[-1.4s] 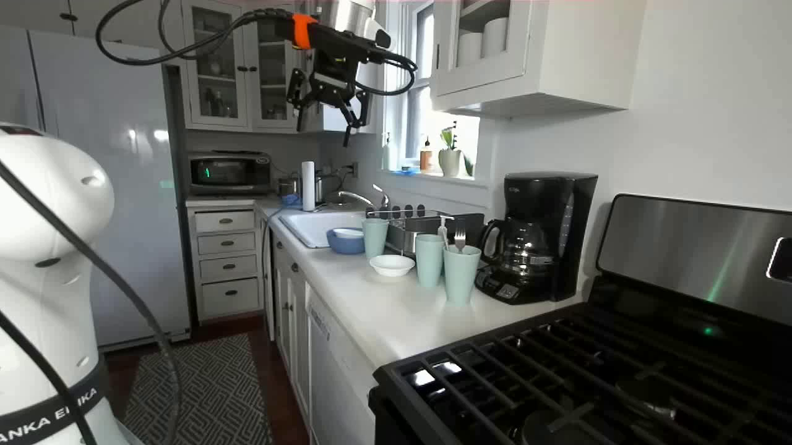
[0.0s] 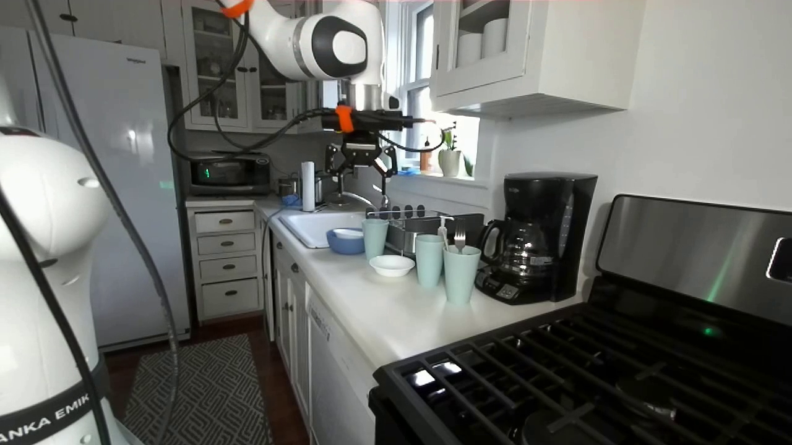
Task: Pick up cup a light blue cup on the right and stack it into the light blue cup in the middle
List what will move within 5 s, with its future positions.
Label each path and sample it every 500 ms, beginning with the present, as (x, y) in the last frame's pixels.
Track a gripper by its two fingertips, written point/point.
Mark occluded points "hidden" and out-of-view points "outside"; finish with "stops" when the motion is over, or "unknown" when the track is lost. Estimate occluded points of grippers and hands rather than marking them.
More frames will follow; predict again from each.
light blue cup with utensils: (460, 274) (460, 274) (460, 274) (460, 274) (460, 274) (460, 274) (460, 274) (460, 274) (459, 274) (457, 272) (454, 259)
gripper: (383, 193)/(344, 193) (407, 222)/(369, 222) (475, 223)/(433, 227) (463, 232)/(422, 229) (466, 230)/(426, 229) (459, 238)/(421, 242) (454, 247)/(418, 253) (454, 253)/(425, 260) (446, 259)/(435, 262) (440, 258)/(439, 259) (439, 243)/(437, 243)

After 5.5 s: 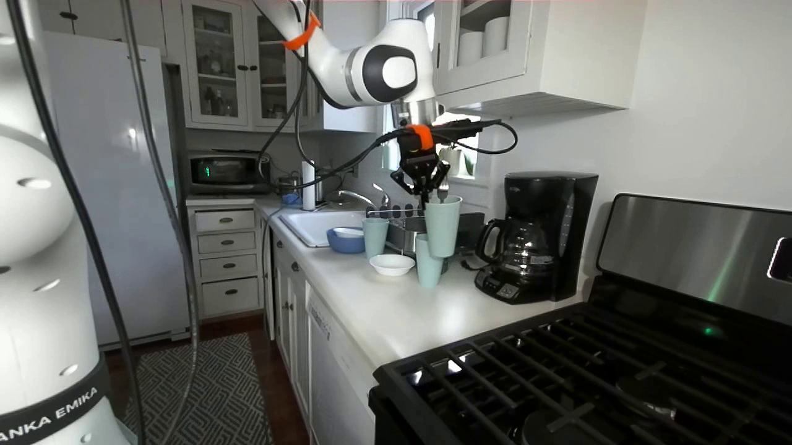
light blue cup with utensils: (442, 226) (433, 218) (423, 210) (417, 206) (423, 212) (428, 221) (431, 233) (432, 245) (432, 253) stops
gripper: (426, 209)/(424, 209) (402, 188)/(401, 188) (398, 185)/(396, 185) (403, 193)/(402, 193) (408, 200)/(407, 201) (414, 208)/(413, 209) (418, 220)/(417, 220) (417, 230)/(416, 230) (423, 222)/(412, 227) (424, 211)/(395, 218) (416, 194)/(380, 191)

